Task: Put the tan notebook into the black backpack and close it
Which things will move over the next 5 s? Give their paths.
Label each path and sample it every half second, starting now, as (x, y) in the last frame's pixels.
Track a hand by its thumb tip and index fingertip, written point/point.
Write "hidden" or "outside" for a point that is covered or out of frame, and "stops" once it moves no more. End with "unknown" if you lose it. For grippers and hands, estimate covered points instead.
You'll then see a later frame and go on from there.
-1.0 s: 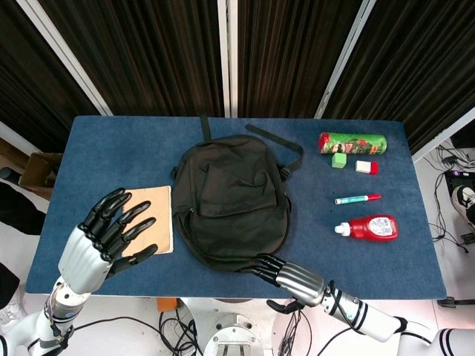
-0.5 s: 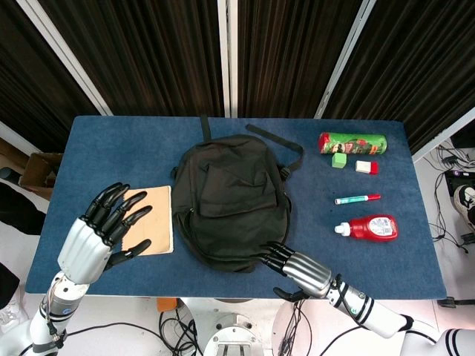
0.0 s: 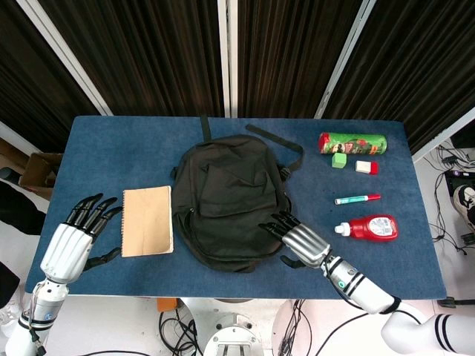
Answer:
tan spiral notebook: (148, 221) (148, 221) (148, 221) (148, 221) (148, 221) (148, 221) (148, 221) (150, 220) (160, 213) (163, 208) (163, 205)
left robot hand: (120, 250)/(122, 208) (117, 250)/(119, 208) (113, 249)/(114, 207) (112, 247)/(115, 206) (114, 247)/(119, 208) (117, 248)/(125, 210) (119, 245)/(130, 210) (124, 243)/(135, 210) (139, 238)/(147, 205) (145, 232)/(158, 206) (148, 226)/(156, 210)
right robot hand: (281, 257)/(259, 225) (266, 262)/(244, 235) (258, 252)/(246, 233) (254, 244)/(248, 231) (258, 231)/(253, 218) (271, 211)/(266, 198) (276, 206)/(271, 195) (274, 207)/(270, 195) (276, 204)/(272, 194) stops

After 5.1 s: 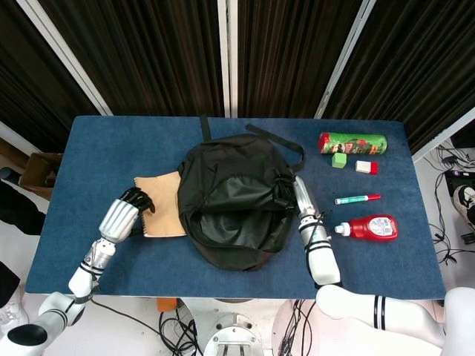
tan spiral notebook: (163, 205) (159, 205) (148, 214) (175, 227) (206, 239) (228, 239) (239, 229) (239, 211) (237, 200) (234, 195) (233, 196)
left robot hand: (148, 225)/(154, 211) (147, 225)/(145, 220) (129, 231)/(125, 231) (153, 249)/(155, 244) (181, 262)/(184, 258) (205, 259)/(208, 256) (224, 245)/(227, 241) (231, 227)/(235, 221) (230, 214)/(234, 207) (215, 211)/(221, 196) (166, 221)/(171, 195)
right robot hand: (278, 202)/(274, 192) (275, 202)/(272, 191) (266, 197)/(263, 186) (261, 192)/(259, 181) (258, 189)/(255, 178) (250, 187)/(247, 176) (238, 192)/(234, 180) (232, 195)/(228, 184) (235, 196)/(231, 185) (239, 197)/(234, 186) (236, 213)/(233, 189)

